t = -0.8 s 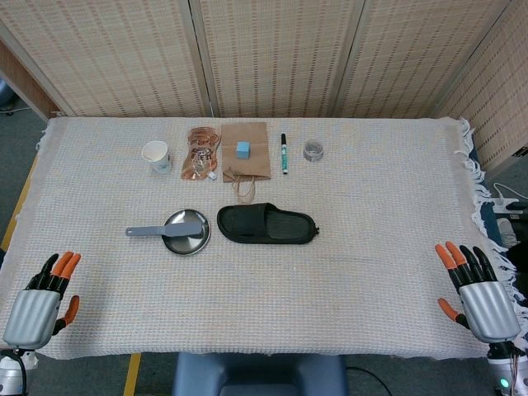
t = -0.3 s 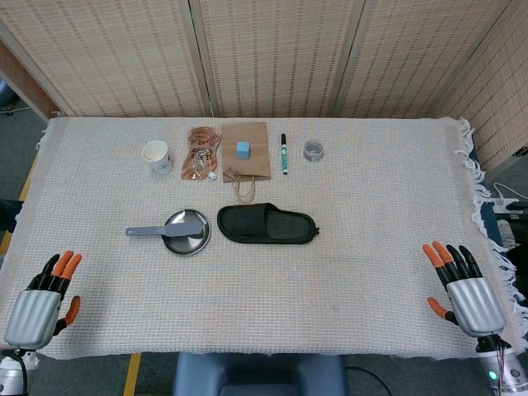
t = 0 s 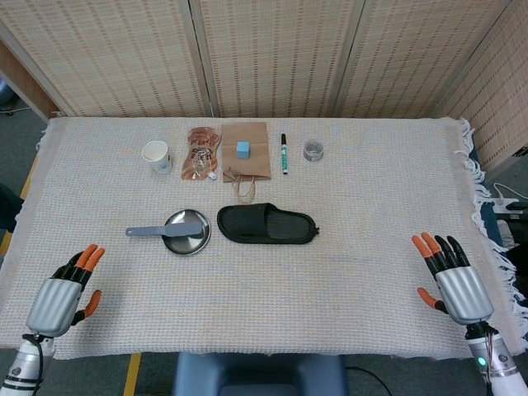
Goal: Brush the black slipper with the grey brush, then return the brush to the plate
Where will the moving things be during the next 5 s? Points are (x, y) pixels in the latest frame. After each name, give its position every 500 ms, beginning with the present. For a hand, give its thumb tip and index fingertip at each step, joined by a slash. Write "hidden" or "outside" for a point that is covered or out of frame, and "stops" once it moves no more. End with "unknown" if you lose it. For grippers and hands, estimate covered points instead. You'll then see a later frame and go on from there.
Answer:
grey brush: (164, 230) (164, 230) (164, 230) (164, 230) (164, 232) (164, 230) (159, 224) (164, 216) (186, 214) (212, 217) (215, 218)
left robot hand: (99, 290)/(104, 248) (164, 257)/(179, 220) (176, 247)/(190, 216) (182, 241)/(193, 215) (185, 239)/(192, 219) (186, 238)/(194, 217) (180, 232)/(190, 212) (186, 224)/(195, 203) (206, 223)/(216, 203) (229, 227)/(239, 207) (232, 227)/(242, 208)
right robot hand: (418, 289)/(413, 237) (426, 286)/(424, 233) (428, 288)/(426, 234) (429, 289)/(427, 235) (430, 289)/(427, 236) (427, 290)/(422, 237) (364, 264)/(345, 229) (325, 254)/(302, 228) (313, 252)/(290, 228) stops

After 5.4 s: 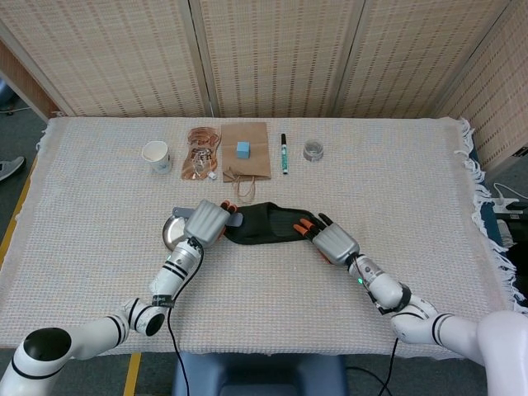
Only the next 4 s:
grey brush: (208, 216) (217, 218) (215, 216) (209, 214) (207, 213) (174, 222) (164, 228) (167, 227) (168, 227)
left robot hand: (226, 226)/(236, 208) (235, 229)/(246, 210) (233, 227)/(244, 209) (229, 225)/(239, 206) (226, 223)/(236, 204) (194, 233)/(205, 212) (184, 238)/(192, 218) (186, 237)/(200, 206) (163, 242)/(175, 203)
right robot hand: (318, 250)/(294, 226) (320, 250)/(296, 226) (321, 250)/(297, 225) (322, 250)/(298, 225) (323, 250)/(298, 226) (322, 252)/(298, 227) (322, 253)/(298, 228) (323, 254)/(298, 227) (344, 257)/(320, 220)

